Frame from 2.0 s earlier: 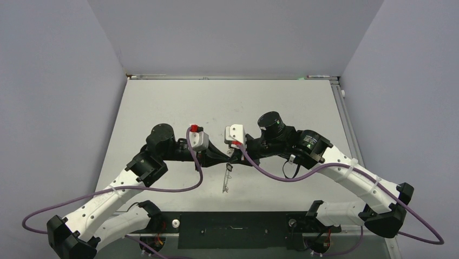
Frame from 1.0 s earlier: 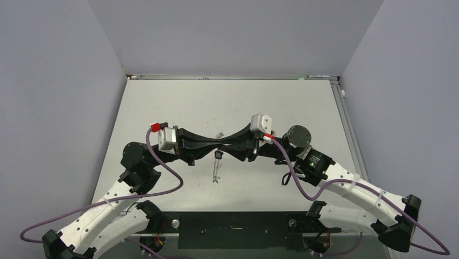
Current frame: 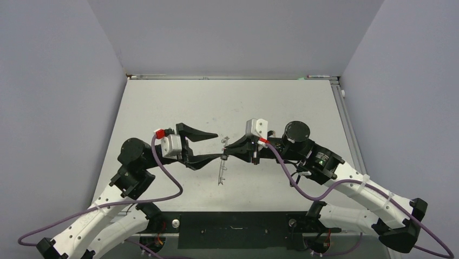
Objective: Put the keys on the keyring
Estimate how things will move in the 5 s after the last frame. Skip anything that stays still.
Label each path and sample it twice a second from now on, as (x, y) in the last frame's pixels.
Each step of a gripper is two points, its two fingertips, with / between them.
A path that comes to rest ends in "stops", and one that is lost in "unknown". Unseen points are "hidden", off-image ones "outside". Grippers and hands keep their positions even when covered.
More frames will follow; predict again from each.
large flat metal keyring with small rings: (223, 161) (229, 167) (231, 169) (231, 171) (230, 164) (228, 159) (227, 158) (228, 158) (229, 155) stops
key with black tag: (224, 157) (230, 162) (231, 166) (233, 166) (231, 160) (229, 155) (229, 152) (229, 153) (229, 151) stops
robot's left gripper: (218, 136)/(222, 152) (225, 149)/(225, 157) (230, 157)/(230, 163) (231, 159)/(231, 161) (229, 153)/(230, 154) (228, 145)/(228, 147) (227, 144)/(228, 146) (227, 143)/(227, 144) stops
robot's right gripper: (224, 151)/(224, 148) (231, 159)/(231, 156) (231, 160)/(231, 158) (231, 161)/(231, 159) (230, 164)/(229, 154) (234, 149)/(236, 138) (237, 149)/(238, 138) (233, 153)/(233, 145) (229, 148)/(229, 142) (228, 146)/(228, 140) (228, 144)/(228, 141)

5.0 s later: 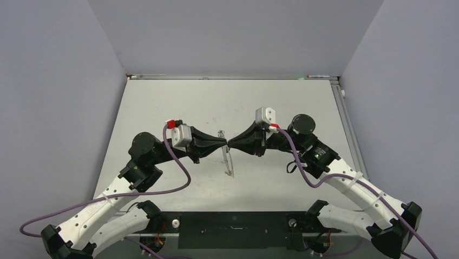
large flat metal keyring with small rings: (227, 154) (230, 164) (232, 168) (232, 170) (230, 172) (231, 172) (232, 172) (231, 171) (229, 168) (225, 165) (225, 160)
key with black tag: (229, 148) (230, 159) (233, 164) (234, 163) (232, 164) (233, 163) (234, 163) (233, 163) (230, 164) (229, 160) (228, 156)
robot's left gripper: (227, 140)/(227, 142) (223, 139)/(226, 153) (228, 149)/(229, 158) (228, 150)/(228, 161) (232, 156)/(232, 162) (232, 152)/(232, 161) (231, 153)/(231, 158) (232, 155)/(232, 159) (231, 155)/(231, 157) (229, 150)/(229, 152) (227, 144)/(228, 145)
robot's right gripper: (228, 144)/(228, 141) (230, 155)/(230, 152) (232, 162)/(232, 159) (233, 160)/(233, 158) (231, 161)/(231, 158) (231, 161)/(231, 159) (232, 160)/(232, 158) (232, 161)/(232, 158) (231, 159)/(232, 152) (233, 156)/(235, 146) (238, 161)/(241, 152)

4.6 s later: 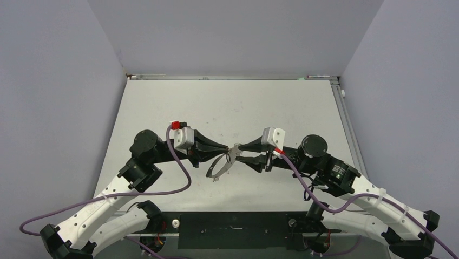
large flat metal keyring with small rings: (223, 162) (226, 160) (227, 157) (226, 158) (227, 155) (229, 153) (231, 159) (232, 160) (233, 159) (235, 147) (221, 134)
key with black tag: (228, 157) (227, 155) (227, 154) (227, 153) (229, 151) (232, 149) (234, 149) (235, 147) hidden hidden hidden
robot's left gripper: (228, 147)/(228, 149) (227, 143)/(227, 145) (227, 143)/(227, 144) (227, 142)/(227, 144) (227, 143)/(228, 145) (228, 143)/(228, 144) (230, 144)/(230, 145) (231, 144)/(231, 145) (228, 134)/(234, 156) (197, 109)/(217, 129) (155, 100)/(184, 107)
robot's right gripper: (236, 157)/(238, 147) (234, 160)/(237, 151) (225, 156)/(228, 148) (223, 155)/(224, 151) (227, 152)/(228, 149) (232, 151)/(233, 148) (232, 148)/(233, 145) (235, 147)/(236, 144) (242, 144)/(243, 141) (241, 133)/(243, 130) (229, 127)/(230, 125)

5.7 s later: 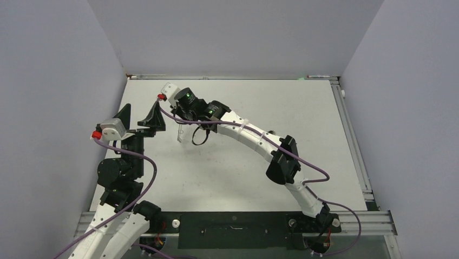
large flat metal keyring with small rings: (181, 125) (197, 147) (204, 154) stops
robot's left gripper: (129, 103)/(157, 101) (131, 102)/(159, 100) (135, 102)/(163, 100) (137, 102)/(164, 100) (137, 102)/(165, 100) (138, 101)/(166, 100) (139, 101)/(166, 100) (148, 100)/(175, 100) (170, 104)/(195, 107) (174, 122)/(198, 127) (164, 133)/(188, 138)
robot's right gripper: (186, 114)/(187, 112) (219, 160)/(221, 158) (228, 167)/(230, 165) (232, 172)/(235, 167) (231, 165)/(235, 160) (227, 171)/(230, 168) (223, 172)/(226, 169) (227, 155)/(241, 146) (265, 136)/(285, 133) (292, 137)/(311, 141) (285, 140)/(304, 143)

